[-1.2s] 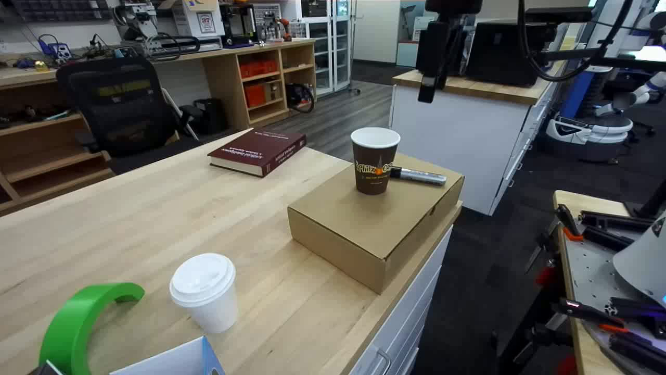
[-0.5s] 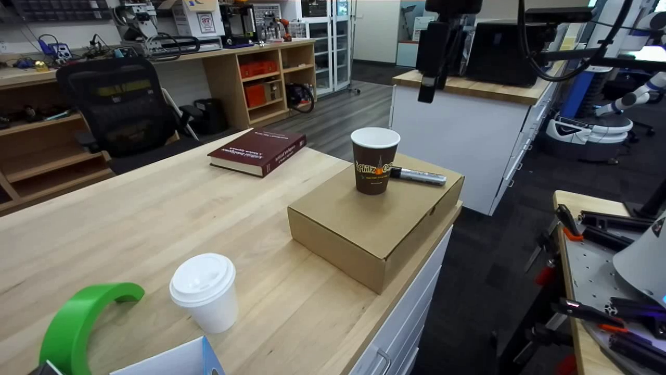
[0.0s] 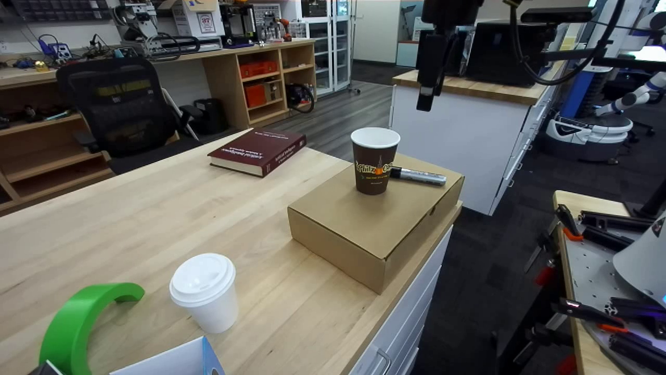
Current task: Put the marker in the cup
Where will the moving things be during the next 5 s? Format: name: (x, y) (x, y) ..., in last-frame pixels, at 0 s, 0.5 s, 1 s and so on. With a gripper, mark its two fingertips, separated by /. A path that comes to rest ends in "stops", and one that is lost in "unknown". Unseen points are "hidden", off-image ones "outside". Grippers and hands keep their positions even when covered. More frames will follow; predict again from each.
gray marker with black cap: (417, 176) (417, 176) (417, 176) (417, 176) (417, 176) (417, 176) (417, 176) (417, 168) (423, 136) (427, 96) (421, 71)
gripper: (433, 95)/(423, 109) (426, 109)/(423, 125) (434, 127)/(435, 145) (436, 139)/(437, 158) (431, 152)/(432, 172) (424, 169)/(423, 189) (419, 174)/(417, 184) (417, 169)/(416, 174) (427, 135)/(426, 140) (434, 95)/(434, 100) (427, 63)/(429, 69)

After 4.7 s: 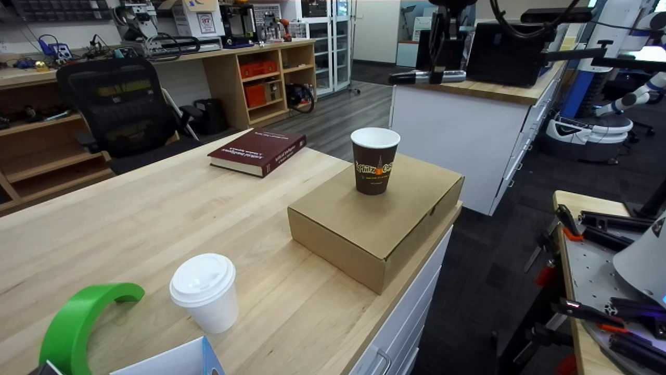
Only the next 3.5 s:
gray marker with black cap: (427, 77) (416, 66) (413, 65) (407, 79) (400, 102) (392, 118) (383, 136) (379, 149)
gripper: (432, 76)/(434, 81) (420, 63)/(424, 68) (415, 60)/(422, 65) (411, 68)/(419, 72) (407, 91)/(416, 94) (397, 104)/(406, 108) (388, 110)/(401, 114) (374, 96)/(406, 107)

